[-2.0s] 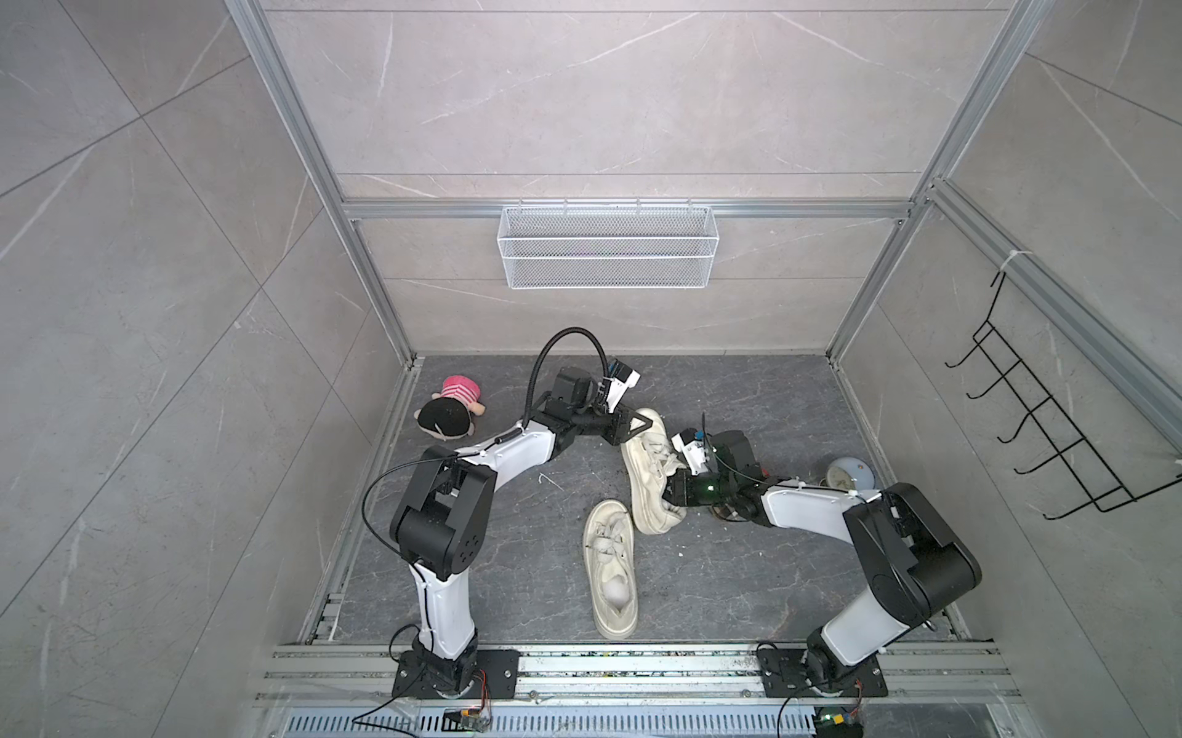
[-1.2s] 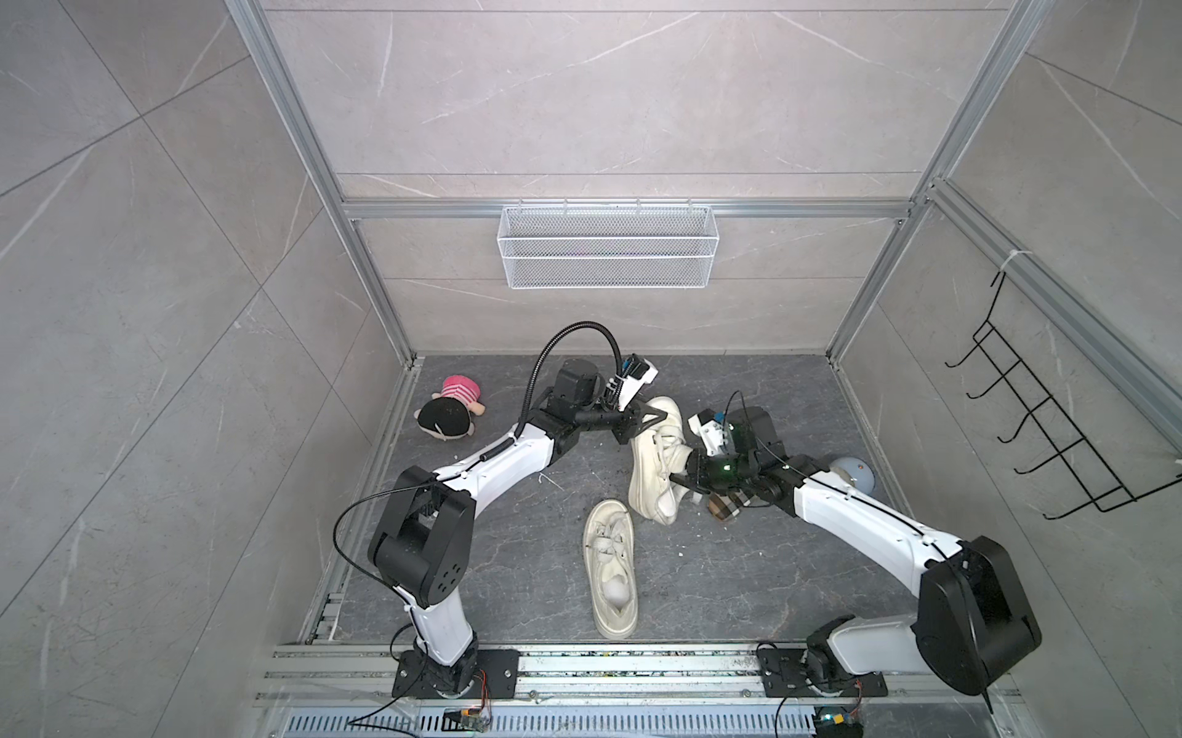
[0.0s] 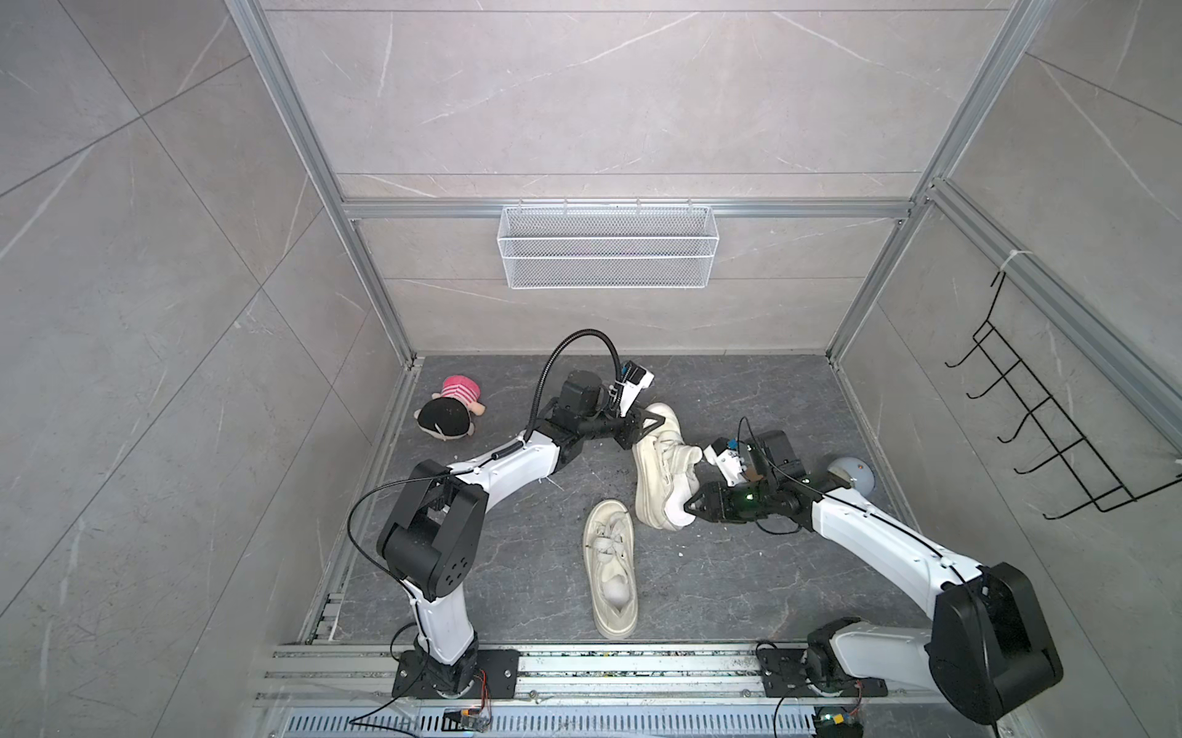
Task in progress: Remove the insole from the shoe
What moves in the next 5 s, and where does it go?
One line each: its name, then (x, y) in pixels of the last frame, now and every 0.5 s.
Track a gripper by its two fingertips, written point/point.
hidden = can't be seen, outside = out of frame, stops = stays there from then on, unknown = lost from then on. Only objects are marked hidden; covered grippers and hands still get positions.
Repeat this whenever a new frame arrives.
beige lace-up sneaker: (665, 469) (665, 469) (660, 464) (649, 462) (642, 453) (583, 413) (571, 438) (571, 443) (579, 441) (592, 439) (603, 440)
white insole: (672, 480) (672, 480) (676, 488) (691, 511) (728, 488) (709, 425) (703, 405) (696, 413) stops
robot's left gripper: (657, 415)/(665, 422) (657, 415)/(665, 422) (651, 410)/(657, 416) (636, 410)/(642, 414) (628, 398)/(635, 401) (553, 362)/(561, 365) (540, 383)/(548, 386) (539, 389)/(548, 391) (542, 387)/(550, 387) (558, 394)/(564, 391) (568, 392)/(574, 390)
robot's right gripper: (684, 508)/(699, 510) (681, 509)/(685, 510) (694, 515)/(695, 515) (719, 553)/(720, 554) (754, 538)/(755, 538) (727, 462)/(727, 462) (718, 436)/(719, 436) (708, 441)/(718, 445) (727, 418)/(757, 424) (633, 450)/(661, 437) (592, 447)/(618, 432)

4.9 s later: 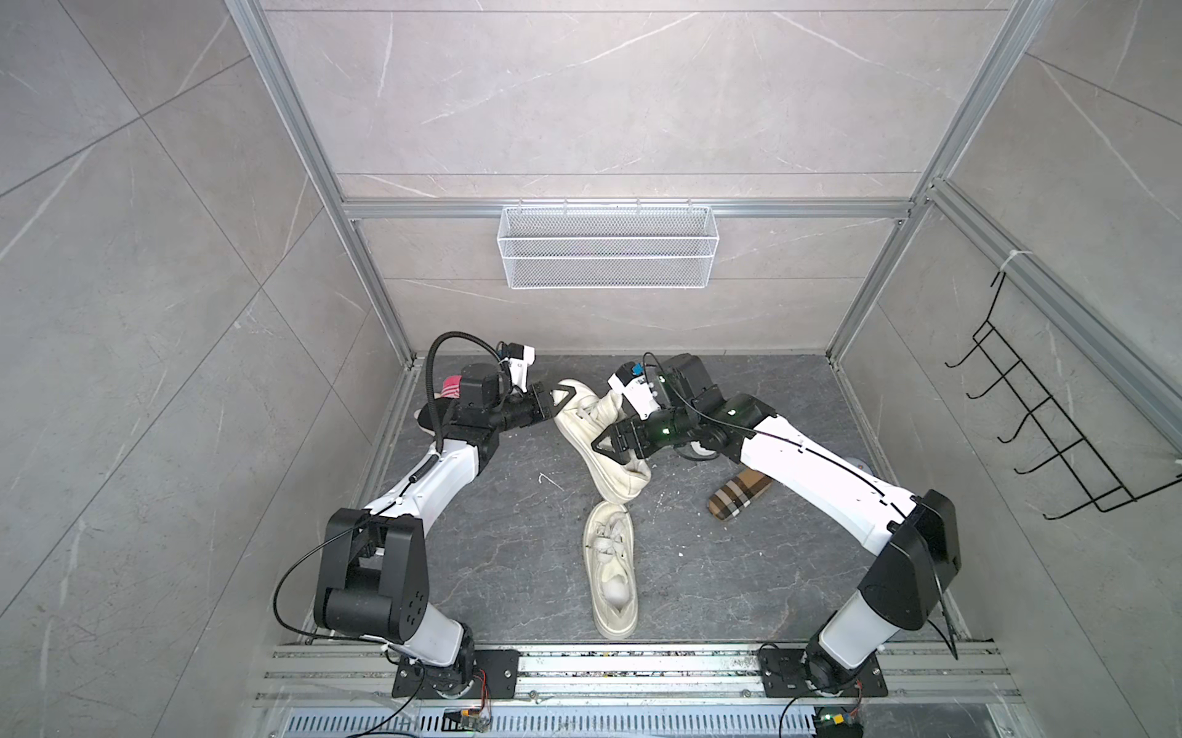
beige lace-up sneaker: (602, 441) (608, 435) (608, 423) (603, 413) (605, 423) stops
beige lace-up sneaker: (609, 568) (609, 568) (609, 568) (609, 568) (609, 568) (609, 568) (609, 568) (608, 565) (622, 539) (631, 532) (632, 533)
robot's left gripper: (567, 394)/(574, 391) (565, 395)/(576, 390) (499, 397)/(538, 396) (493, 446)/(533, 444) (493, 447)/(533, 444) (506, 460)/(542, 454) (508, 467)/(543, 460) (511, 472)/(545, 464) (518, 471)/(549, 464) (551, 492)/(573, 475) (601, 521)/(613, 501)
robot's right gripper: (593, 447)/(622, 431) (602, 440)/(603, 440) (609, 409)/(611, 408) (594, 415)/(596, 415) (572, 405)/(604, 401) (581, 435)/(624, 412) (615, 497)/(657, 478) (609, 573)/(645, 557) (639, 535)/(641, 535) (646, 526)/(648, 526) (645, 526)/(647, 526)

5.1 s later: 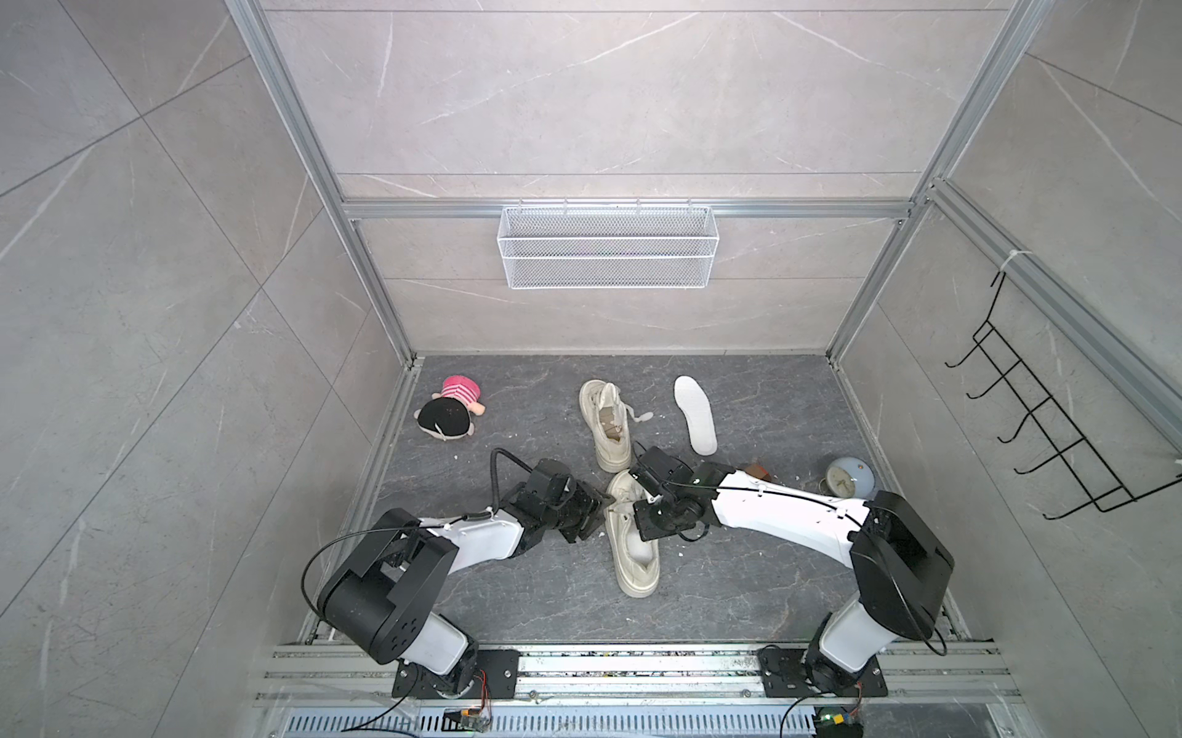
robot's left gripper: (605, 519)/(614, 500) (609, 515)/(616, 502) (611, 515)/(619, 496) (614, 517)/(619, 505) (616, 485)/(617, 484) (620, 469)/(620, 468) (597, 407)/(598, 406) (569, 383)/(570, 383) stops
robot's right gripper: (645, 526)/(647, 526) (646, 526)/(648, 526) (646, 526)/(648, 526) (646, 526)/(648, 526) (642, 527)/(651, 525) (637, 551)/(659, 545) (642, 555)/(664, 552) (642, 555)/(664, 551) (643, 536)/(664, 528) (631, 519)/(643, 513) (632, 512)/(643, 507)

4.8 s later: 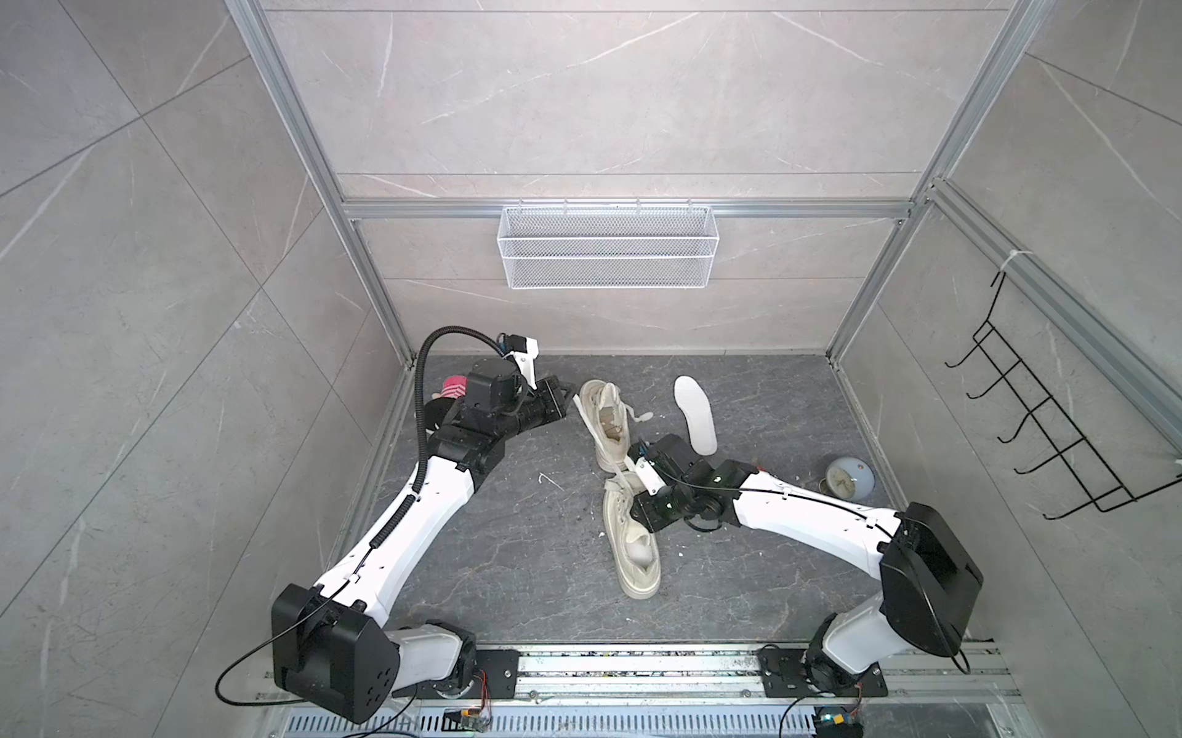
robot's left gripper: (573, 388)/(574, 388) (565, 395)/(570, 394) (564, 477)/(586, 476) (616, 506)/(630, 507) (625, 508)/(635, 509) (623, 504)/(624, 504) (622, 504)/(623, 504) (620, 501)/(621, 501) (607, 497)/(608, 498) (603, 512)/(606, 513) (628, 490)/(642, 497)
robot's right gripper: (632, 515)/(642, 509) (634, 505)/(635, 504) (637, 505)/(637, 504) (637, 506)/(638, 505) (637, 507)/(638, 507) (652, 513)/(664, 508) (634, 517)/(656, 507) (629, 483)/(653, 479) (664, 476)/(696, 480) (666, 493)/(673, 493) (659, 493)/(659, 493)

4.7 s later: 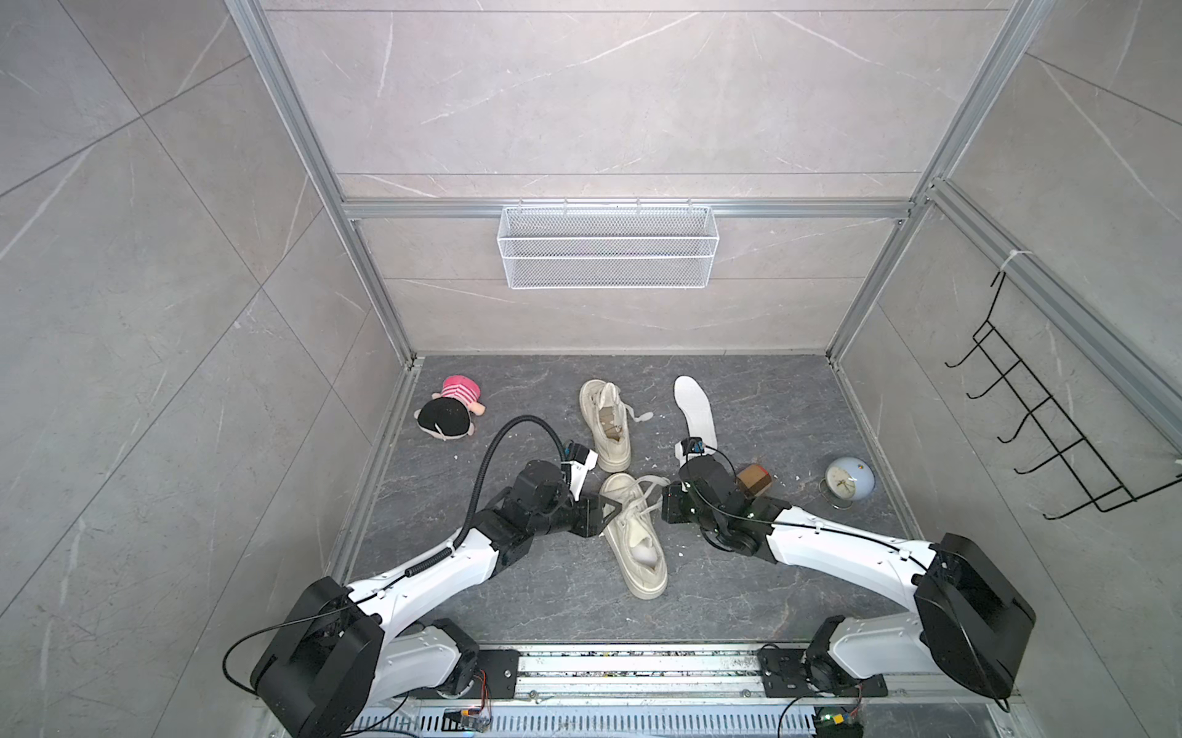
robot's left gripper: (605, 504)/(621, 508) (632, 496)/(645, 502) (636, 492)/(651, 498) (647, 482)/(648, 483) (631, 477)/(632, 478) (569, 491)/(570, 491) (541, 510)/(568, 503) (575, 542)/(609, 540) (592, 557)/(623, 555) (592, 558)/(623, 555) (586, 534)/(620, 537)
robot's right gripper: (664, 491)/(665, 491) (658, 490)/(658, 490) (656, 489)/(656, 489) (654, 489)/(671, 488) (665, 496)/(690, 496) (718, 508)/(743, 511) (682, 504)/(719, 499) (634, 559)/(671, 539) (632, 534)/(669, 518) (617, 487)/(656, 474) (633, 535)/(673, 516)

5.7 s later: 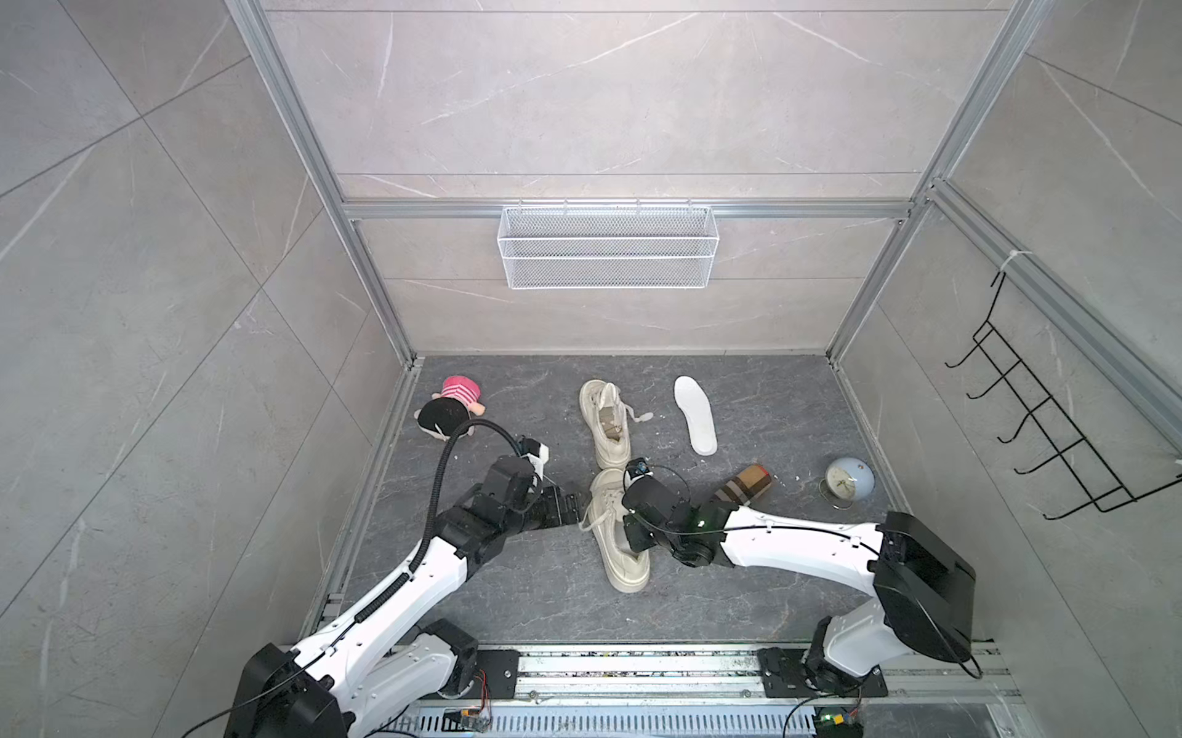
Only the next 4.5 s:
beige lace-up sneaker: (621, 530) (618, 529) (615, 528) (614, 518) (609, 514) stops
robot's left gripper: (549, 503)/(590, 496) (559, 474)/(593, 459) (591, 472)/(605, 461) (598, 457)/(604, 456) stops
robot's right gripper: (632, 516)/(633, 516) (639, 514)/(640, 513) (630, 511)/(631, 510) (637, 523)/(659, 507) (647, 566)/(648, 566) (615, 545)/(618, 543) (618, 532)/(629, 525) (611, 533)/(624, 526) (613, 531)/(631, 520) (613, 527)/(630, 517)

